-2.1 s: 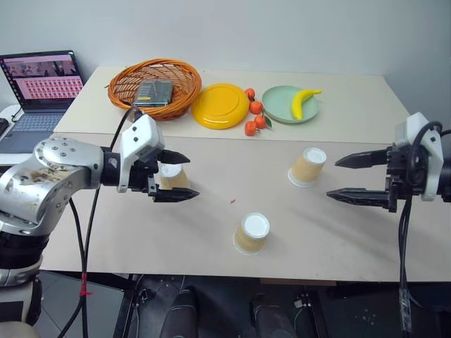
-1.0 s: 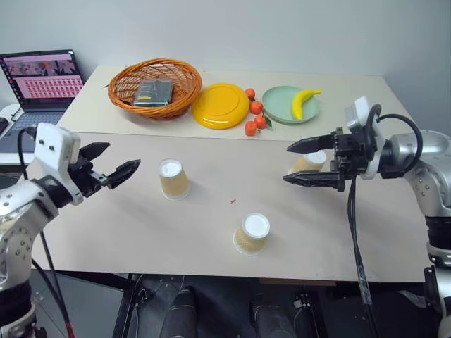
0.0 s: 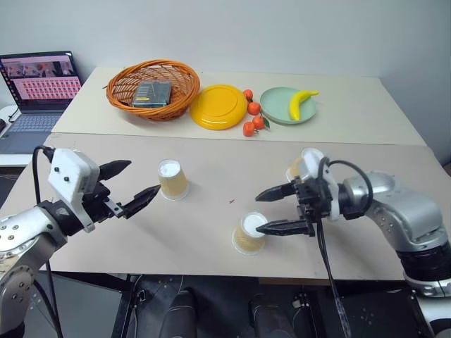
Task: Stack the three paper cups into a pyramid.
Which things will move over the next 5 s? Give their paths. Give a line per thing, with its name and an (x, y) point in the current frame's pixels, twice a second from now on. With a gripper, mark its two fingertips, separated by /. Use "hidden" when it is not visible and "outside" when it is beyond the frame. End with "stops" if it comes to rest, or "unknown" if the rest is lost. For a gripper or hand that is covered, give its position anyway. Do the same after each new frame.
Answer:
brown paper cup: (251, 234) (251, 234) (251, 234) (251, 234) (251, 234) (251, 233) (251, 233) (249, 222) (245, 204) (233, 186) (233, 184)
left gripper: (131, 162)/(161, 185) (144, 168)/(169, 193) (168, 189)/(182, 227) (168, 192)/(180, 230) (176, 193)/(186, 231) (182, 186)/(191, 224) (185, 183)/(193, 220) (185, 183)/(193, 221) (184, 185)/(193, 223) (182, 190)/(196, 227) (178, 190)/(195, 226)
right gripper: (255, 199)/(256, 229) (250, 206)/(248, 235) (252, 207)/(249, 236) (253, 189)/(248, 218) (255, 192)/(250, 225) (251, 202)/(247, 235) (250, 205)/(245, 237) (251, 198)/(244, 227) (247, 183)/(239, 208) (234, 167)/(228, 191) (248, 163)/(241, 189)

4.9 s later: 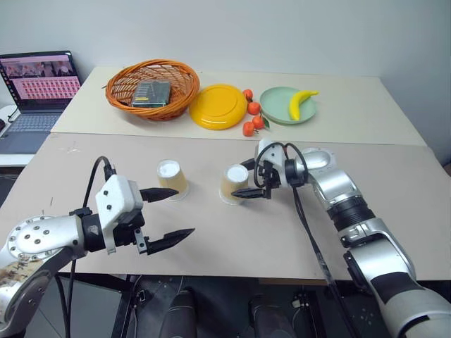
brown paper cup: (306, 168) (306, 168) (302, 166) (302, 166) (302, 166) (289, 172) (272, 180) (255, 189) stops
left gripper: (179, 192)/(195, 229) (175, 180)/(193, 215) (175, 167)/(194, 202) (178, 168)/(196, 203) (180, 170)/(199, 205) (180, 168)/(200, 204) (181, 167)/(200, 202) (181, 165)/(200, 201) (181, 165)/(199, 201) (137, 165)/(163, 192) (110, 192)/(142, 204)
right gripper: (236, 167)/(230, 194) (294, 149)/(282, 172) (326, 148)/(311, 165) (316, 147)/(303, 163) (306, 147)/(296, 161) (290, 151)/(282, 166) (271, 159)/(265, 176) (253, 168)/(248, 186) (255, 147)/(251, 175) (294, 119)/(292, 154) (302, 137)/(302, 164)

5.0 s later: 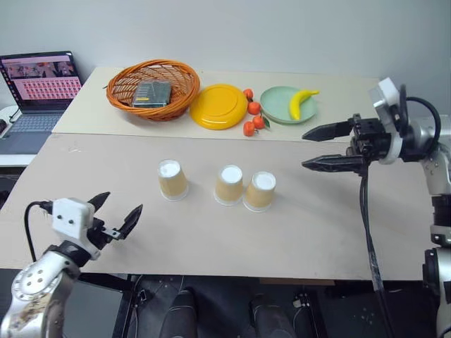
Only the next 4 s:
brown paper cup: (173, 180) (175, 178) (177, 174) (187, 164) (239, 127) (257, 156) (249, 163) (249, 164) (244, 165)
left gripper: (110, 192)/(142, 204) (140, 173)/(168, 185) (159, 158)/(183, 170) (176, 147)/(196, 158) (233, 101)/(249, 127) (257, 130)/(268, 156) (250, 139)/(259, 164) (251, 135)/(262, 163) (224, 80)/(242, 111)
right gripper: (302, 137)/(302, 164) (313, 132)/(311, 159) (321, 129)/(316, 157) (327, 133)/(320, 162) (326, 150)/(319, 181) (338, 154)/(323, 184) (338, 149)/(322, 178) (344, 147)/(329, 176) (343, 155)/(329, 184)

